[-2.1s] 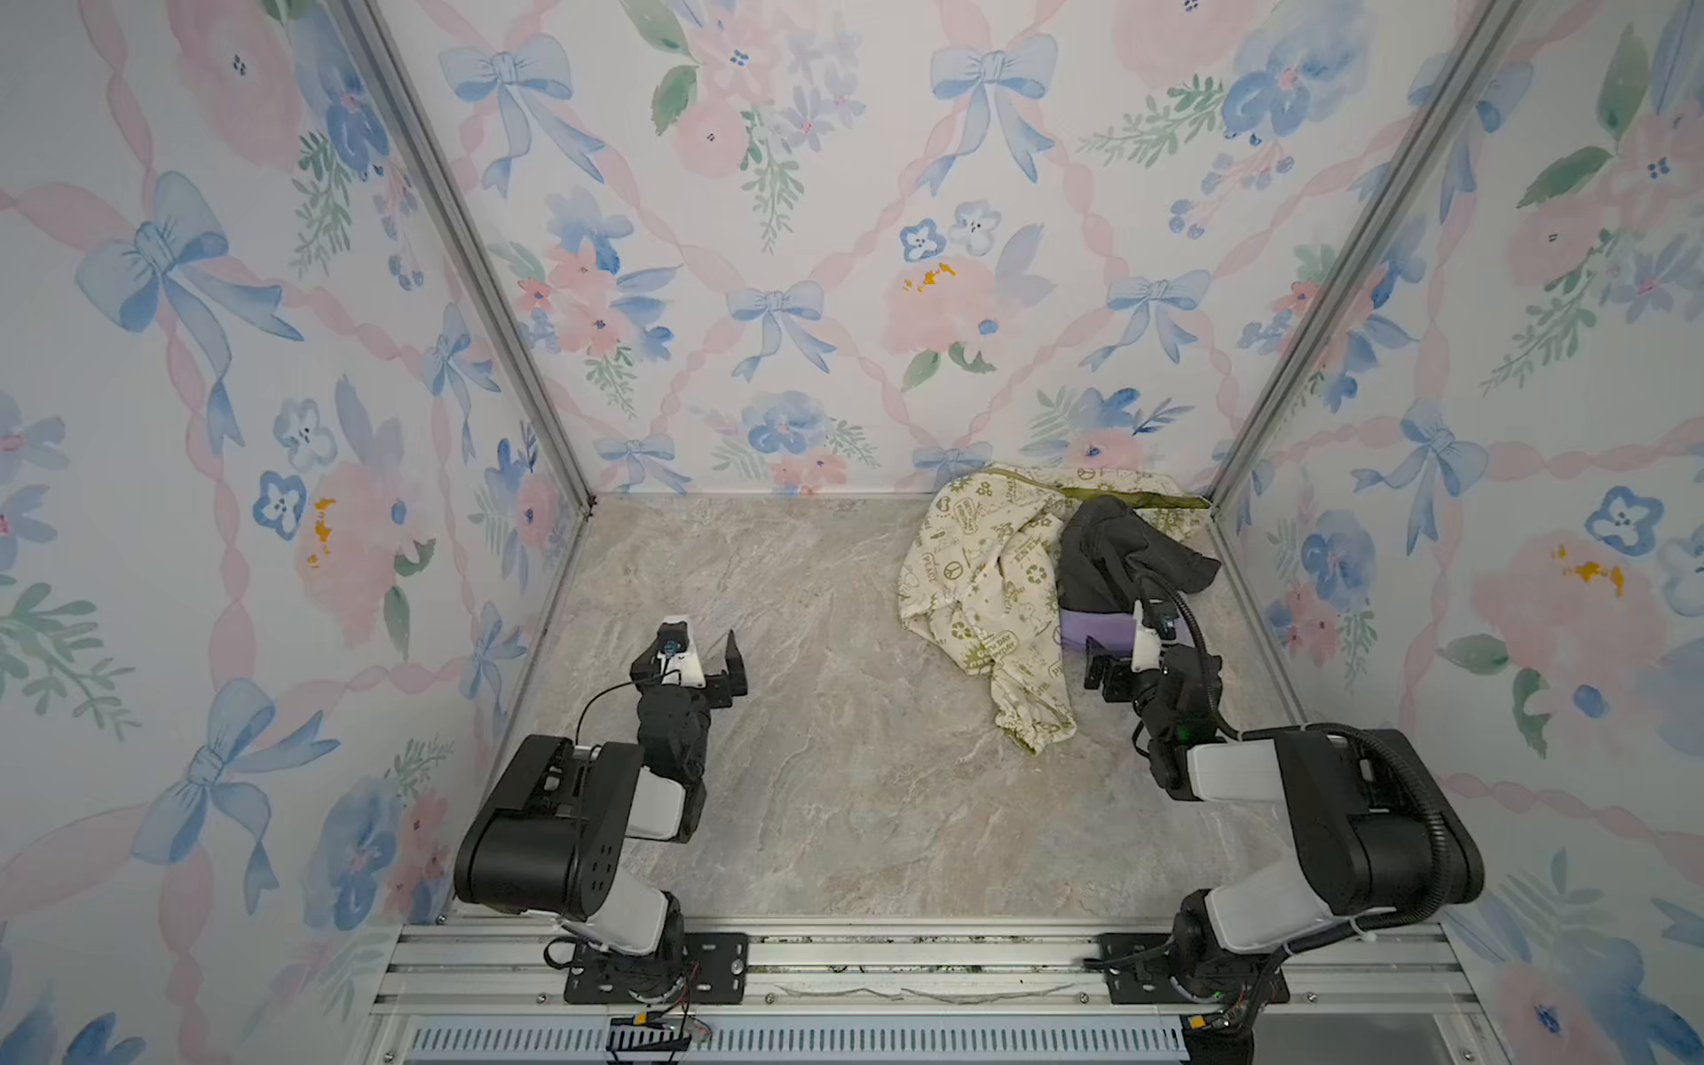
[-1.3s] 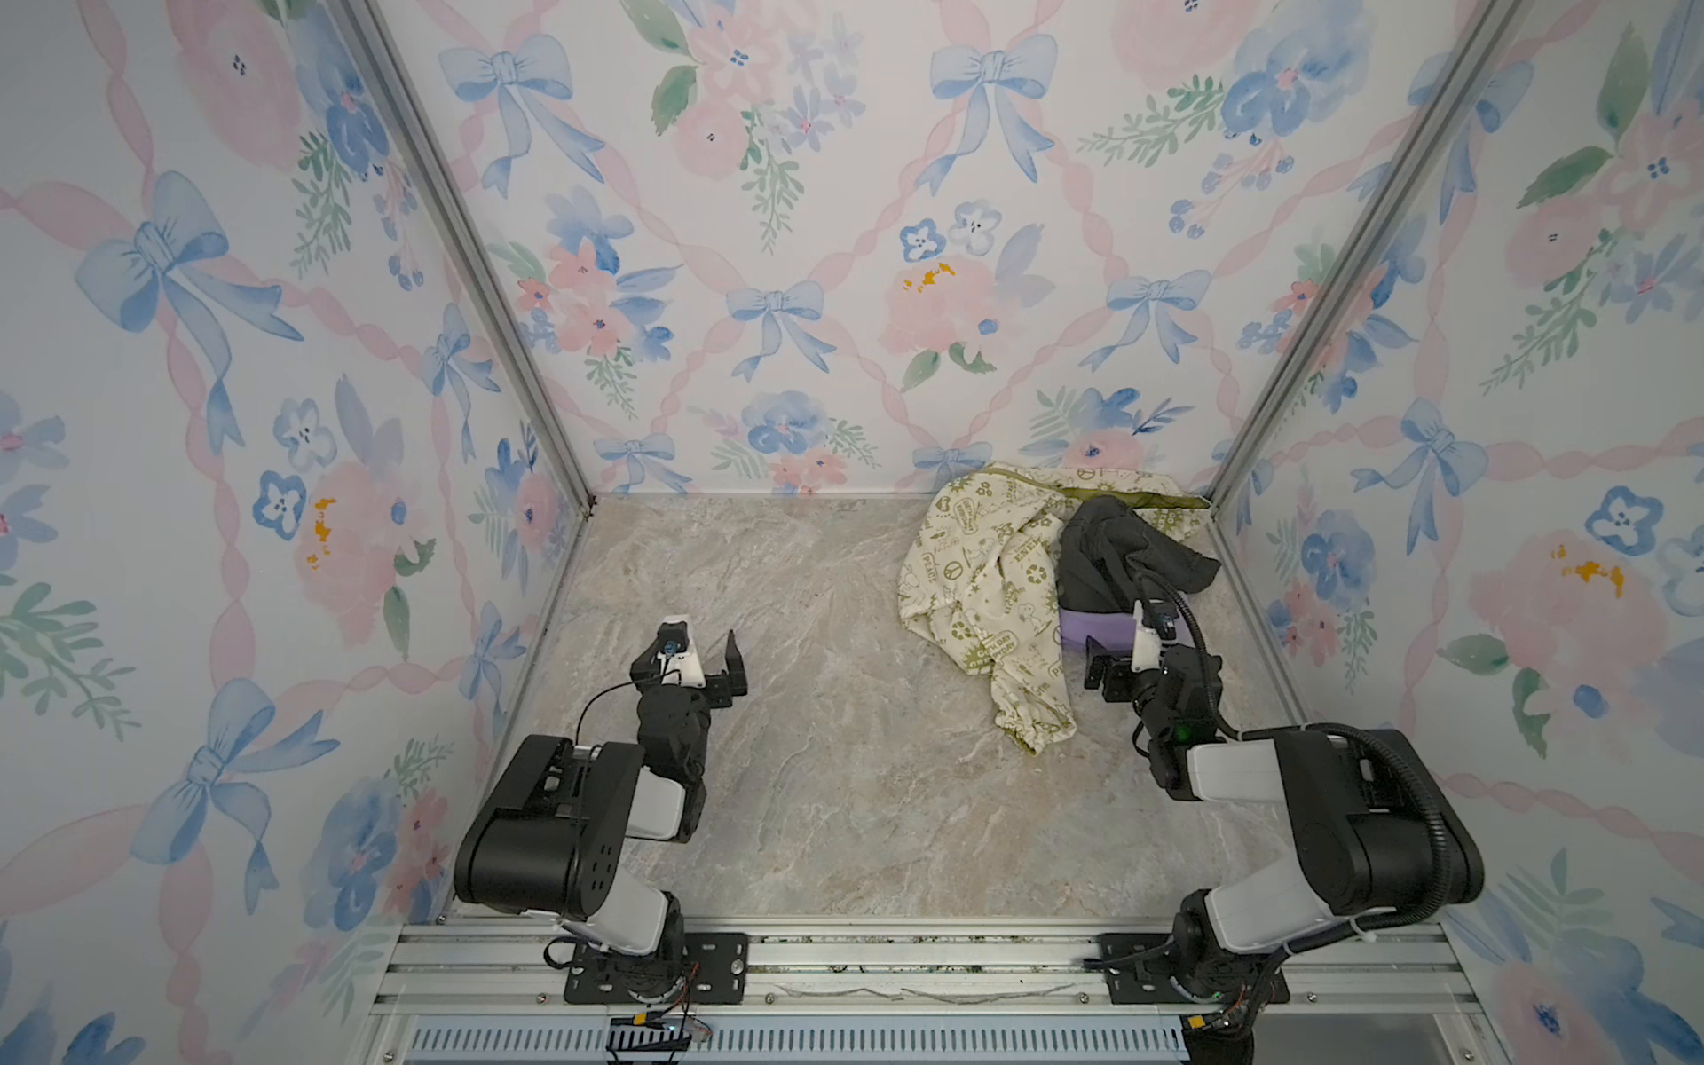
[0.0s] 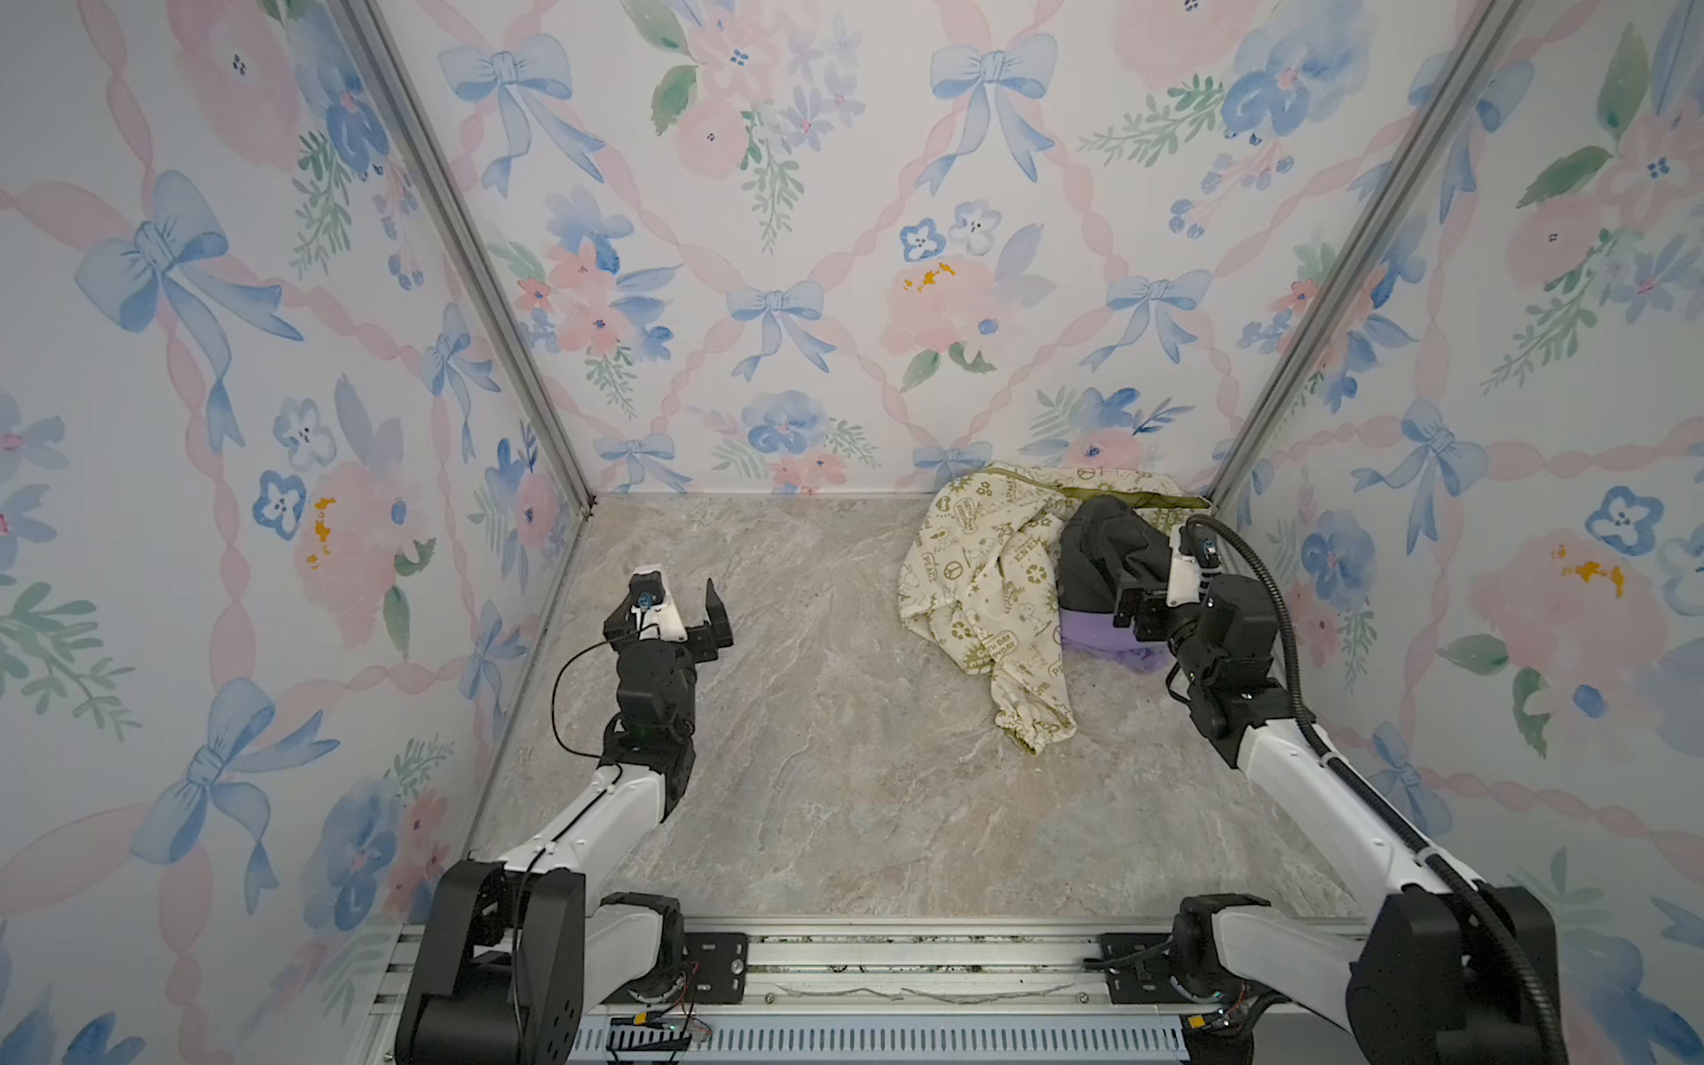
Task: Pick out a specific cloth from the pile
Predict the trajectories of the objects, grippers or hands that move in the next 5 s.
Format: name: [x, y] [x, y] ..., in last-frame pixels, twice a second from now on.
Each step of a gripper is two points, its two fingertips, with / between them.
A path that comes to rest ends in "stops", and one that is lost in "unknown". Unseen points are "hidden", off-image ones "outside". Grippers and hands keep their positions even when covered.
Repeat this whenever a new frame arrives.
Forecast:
purple cloth: [1121, 618] [1121, 618] [1121, 618] [1121, 618] [1121, 618] [1121, 618] [1118, 613] [1118, 598] [1121, 575] [1129, 556] [1150, 533]
dark grey cloth: [1126, 559] [1126, 559] [1126, 559] [1126, 559] [1126, 559] [1126, 559] [1123, 553] [1114, 539] [1102, 521] [1094, 501] [1099, 499]
left gripper: [634, 583]/[711, 578] [658, 551]/[737, 548] [732, 538]/[804, 551] [769, 532]/[835, 556] [777, 530]/[841, 556] [780, 525]/[844, 551] [783, 524]/[846, 550] stops
right gripper: [1118, 575]/[1190, 572] [1169, 527]/[1238, 527] [1169, 575]/[1214, 559] [1160, 611]/[1188, 593] [1145, 634]/[1163, 618] [1139, 631]/[1150, 620] [1152, 604]/[1157, 599] [1162, 566]/[1167, 561] [1172, 529]/[1178, 524] [1188, 482]/[1193, 477] [1207, 426]/[1213, 418]

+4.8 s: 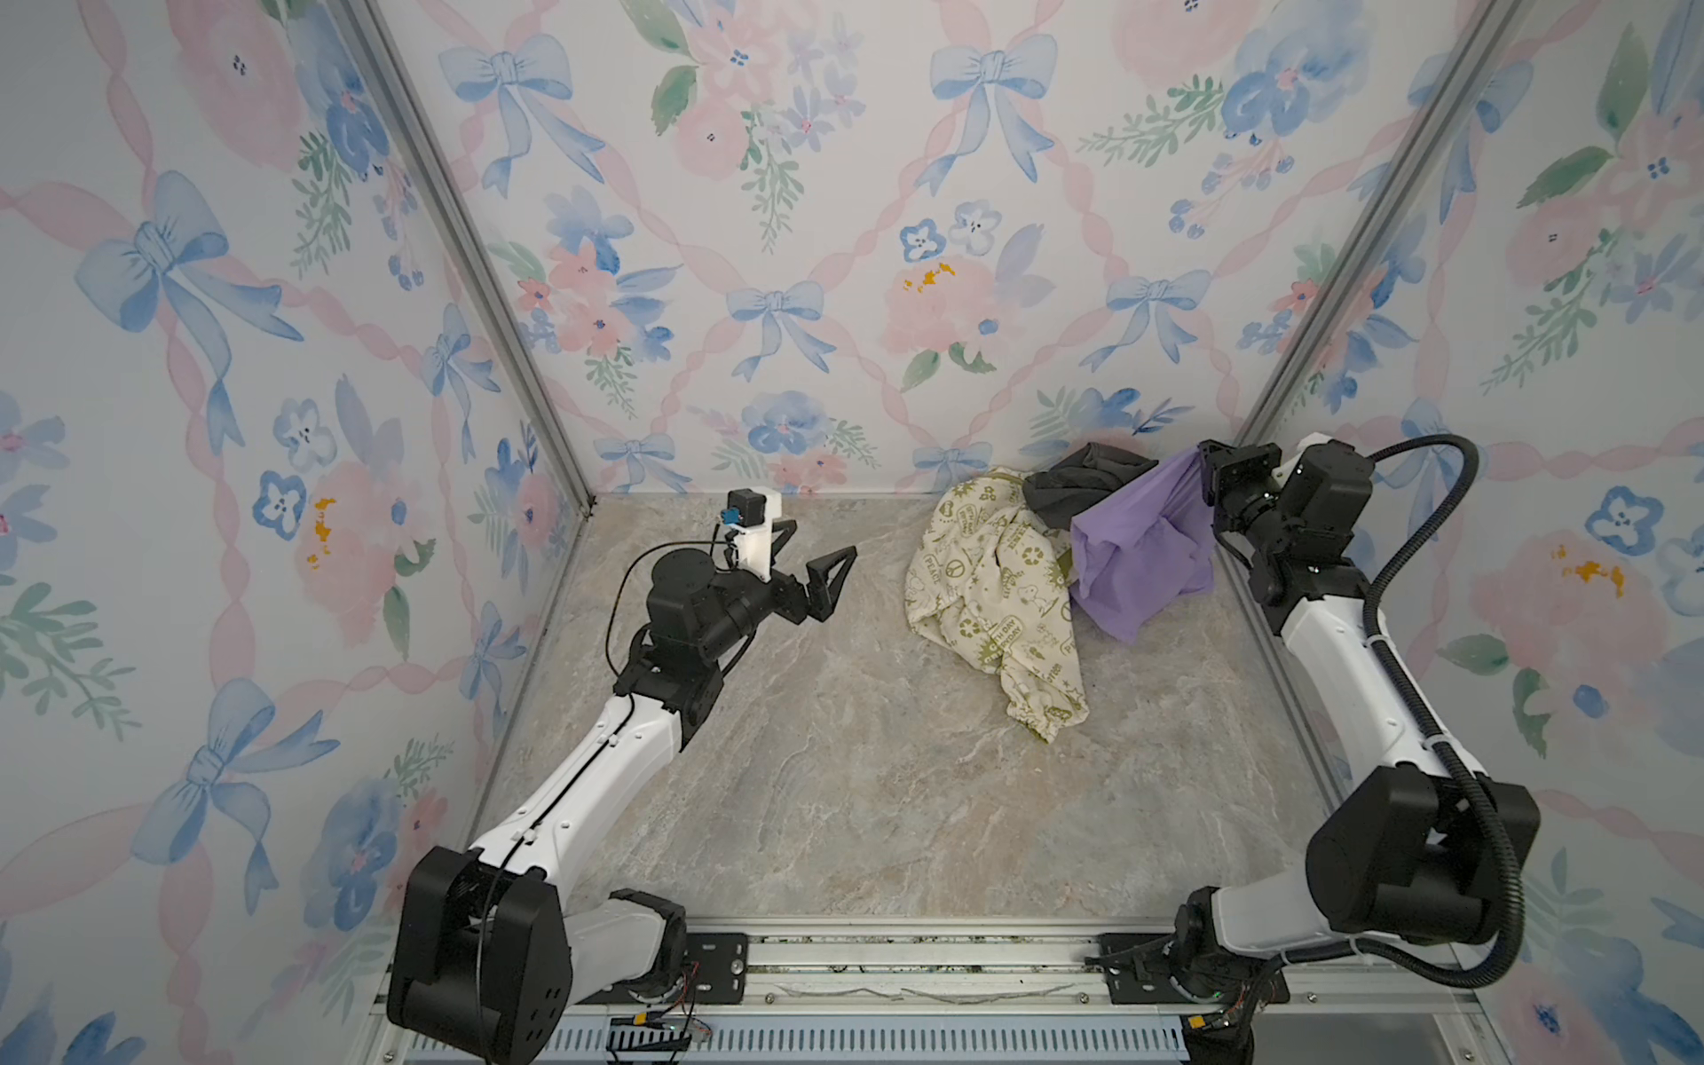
purple cloth: [1142, 540] [1166, 519] [1157, 496] [1061, 537] [1001, 596] [1001, 595] [1002, 594] [1004, 588] [1004, 577] [999, 550] [985, 564]
dark grey cloth: [1094, 490] [1108, 516] [1123, 555] [1132, 580] stops
left gripper: [796, 522]/[857, 548] [796, 522]/[857, 548] [796, 522]/[857, 548] [796, 521]/[857, 548] [796, 520]/[858, 546] [798, 523]/[859, 549] [797, 525]/[859, 552] [798, 525]/[859, 554] [801, 525]/[862, 554] [850, 492]/[902, 528] [908, 483]/[949, 508]
right gripper: [1198, 450]/[1204, 442] [1224, 378]/[1231, 370] [1191, 321]/[1199, 313] [1060, 381]/[1069, 370] [993, 510]/[1011, 485] [1031, 502]/[1060, 476] [1045, 507]/[1077, 482] [1041, 496]/[1063, 477] [1046, 458]/[1056, 448] [1010, 383]/[1015, 375] [923, 398]/[928, 390]

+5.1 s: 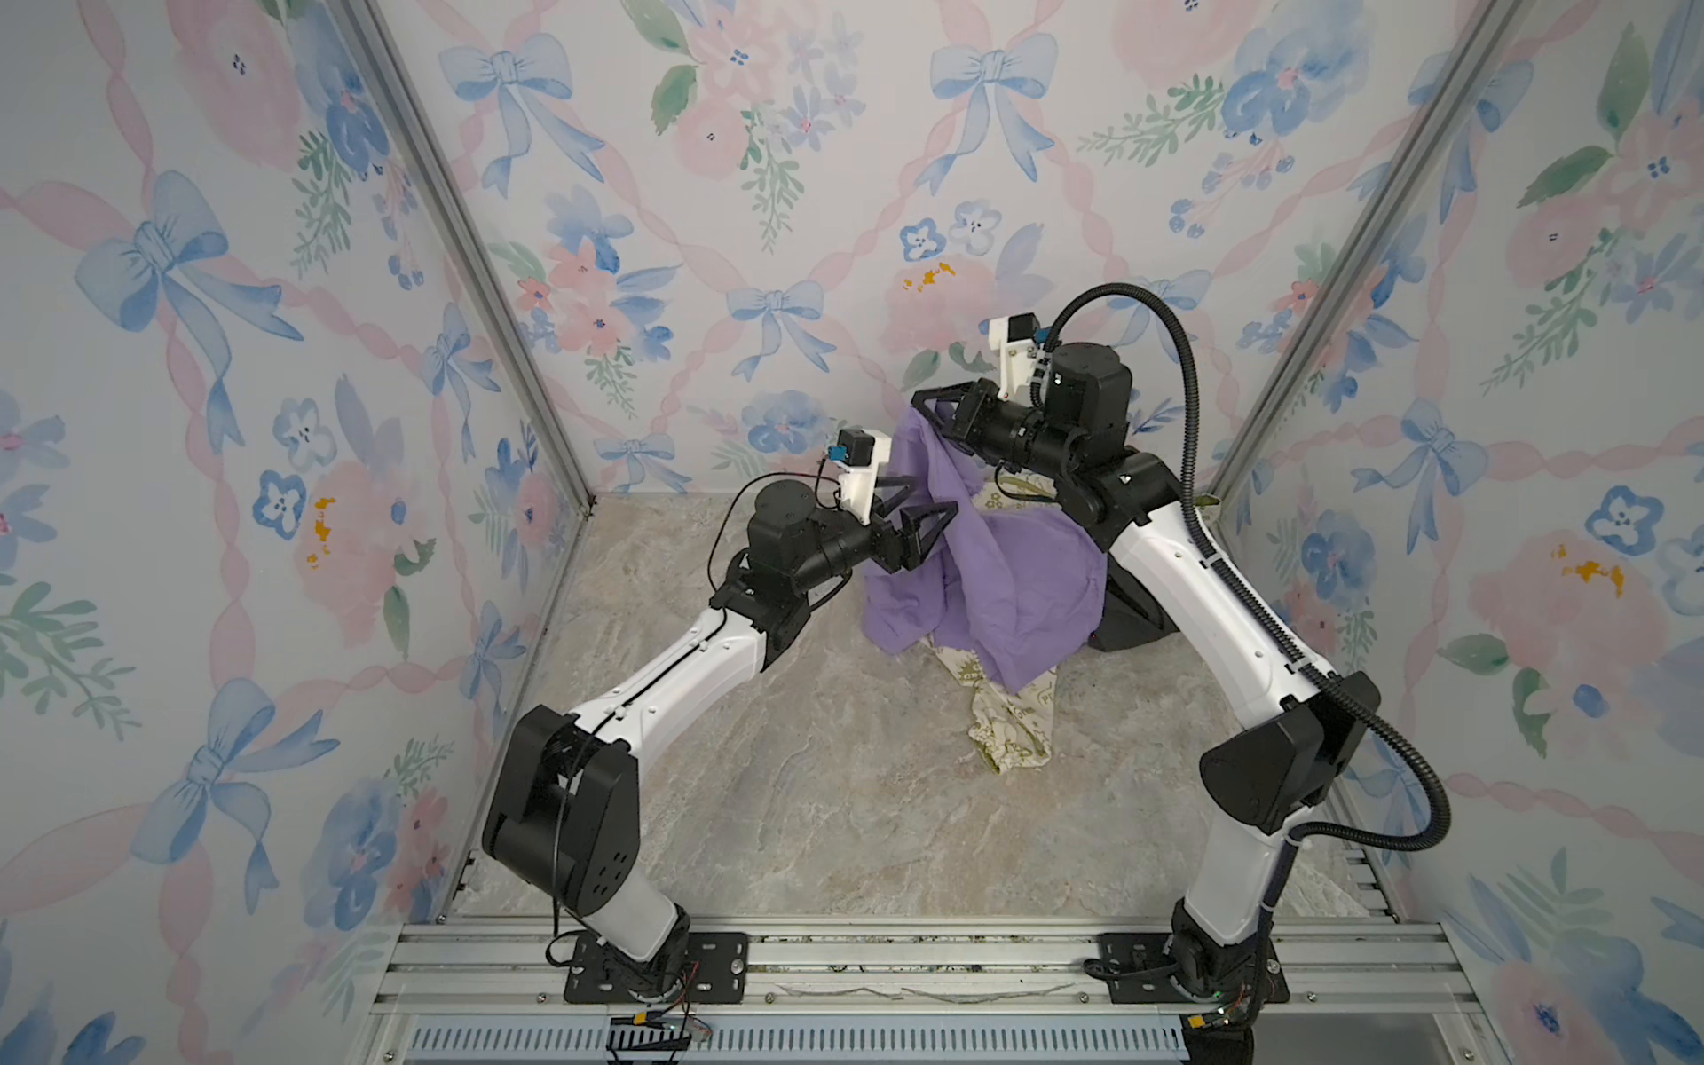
purple cloth: [983, 567] [983, 570] [978, 563] [942, 540] [849, 532] [721, 517] [688, 465] [735, 527] [745, 554] [735, 562] [732, 567]
left gripper: [916, 482]/[956, 506] [945, 477]/[950, 482] [914, 459]/[919, 464] [847, 410]/[852, 415] [783, 346]/[788, 354] [674, 296]/[679, 304] [669, 256]/[674, 264] [703, 407]/[708, 415] [692, 517]/[700, 525] [692, 588]/[706, 594] [674, 599]/[703, 607]
right gripper: [911, 402]/[916, 394] [900, 418]/[905, 410] [935, 431]/[970, 417] [983, 415]/[1025, 402] [983, 407]/[1028, 394] [980, 413]/[1025, 399] [993, 408]/[1038, 395] [991, 415]/[1036, 399] [988, 434]/[1033, 415] stops

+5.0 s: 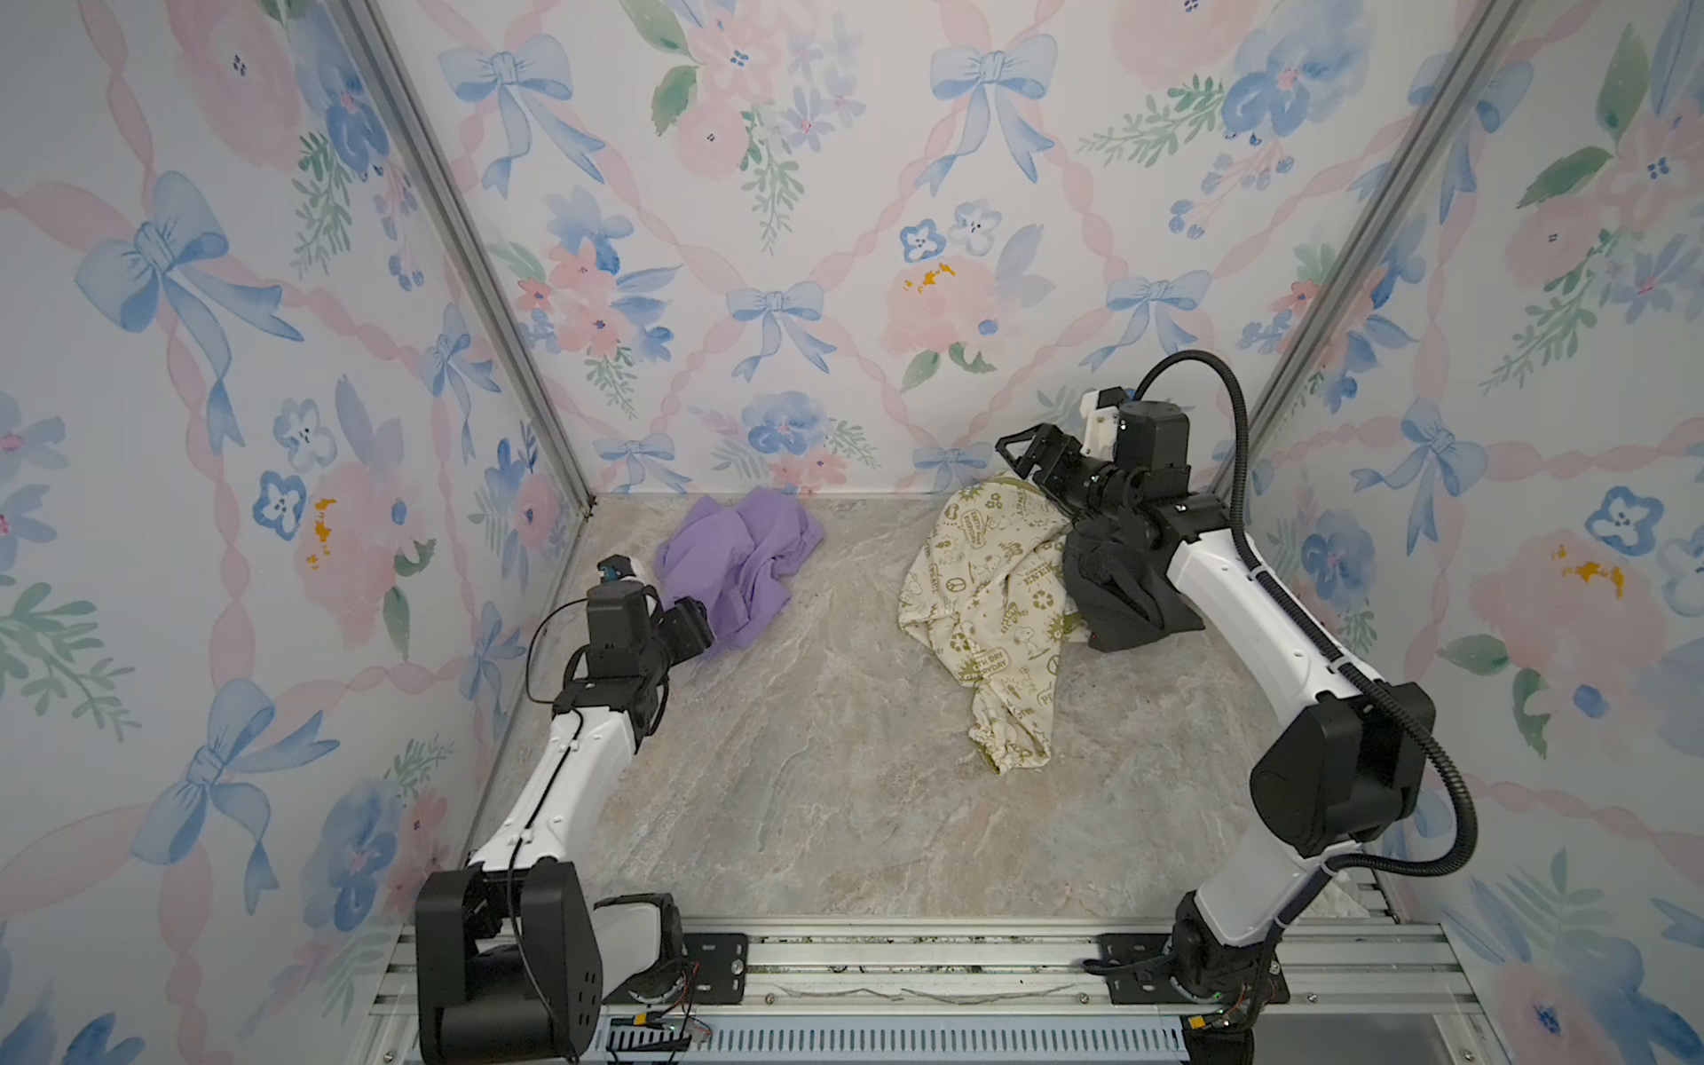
left gripper: [674, 599]/[703, 607] [647, 525]/[671, 514] [696, 550]/[722, 550] [714, 587]/[739, 597] [705, 602]/[735, 610] [670, 611]/[713, 611] [636, 620]/[691, 612] [634, 628]/[699, 622] [641, 628]/[710, 623] [646, 630]/[716, 626] [650, 632]/[723, 630]
right gripper: [996, 442]/[1041, 426] [1001, 445]/[1046, 429] [1019, 447]/[1064, 430] [1029, 449]/[1074, 433] [1039, 477]/[1087, 463] [1064, 552]/[1122, 540] [1090, 626]/[1156, 618] [1097, 634]/[1166, 626] stops

